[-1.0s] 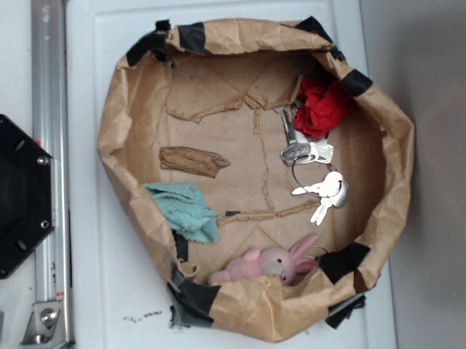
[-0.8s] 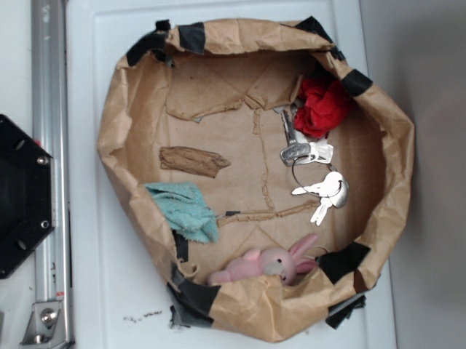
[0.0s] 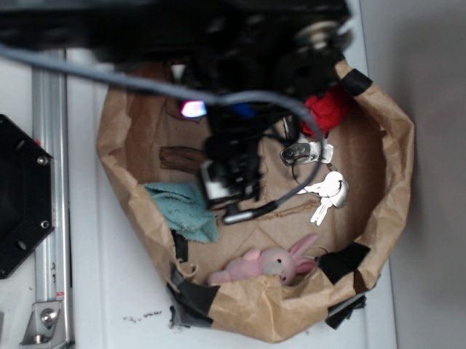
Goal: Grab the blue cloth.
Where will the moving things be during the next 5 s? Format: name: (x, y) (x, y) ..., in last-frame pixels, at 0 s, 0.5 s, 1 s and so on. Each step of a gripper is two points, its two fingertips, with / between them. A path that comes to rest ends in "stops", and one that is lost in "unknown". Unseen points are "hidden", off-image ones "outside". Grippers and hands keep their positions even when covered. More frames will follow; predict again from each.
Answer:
blue cloth: (183, 211) (183, 211) (180, 217) (177, 206) (175, 200) (175, 200) (175, 200) (177, 204) (175, 205) hidden hidden
pink plush bunny: (264, 266) (262, 268) (258, 271) (260, 266) (261, 263) (261, 263) (261, 263) (254, 260) stops
black robot gripper: (202, 135)/(255, 127) (211, 207)/(261, 210) (202, 222)/(251, 229) (183, 204)/(231, 209) (191, 189)/(240, 193) (204, 190)/(253, 194) (205, 185)/(249, 193) (200, 218)/(242, 228) (182, 212)/(222, 225) (184, 212)/(226, 224) (186, 211)/(229, 222)

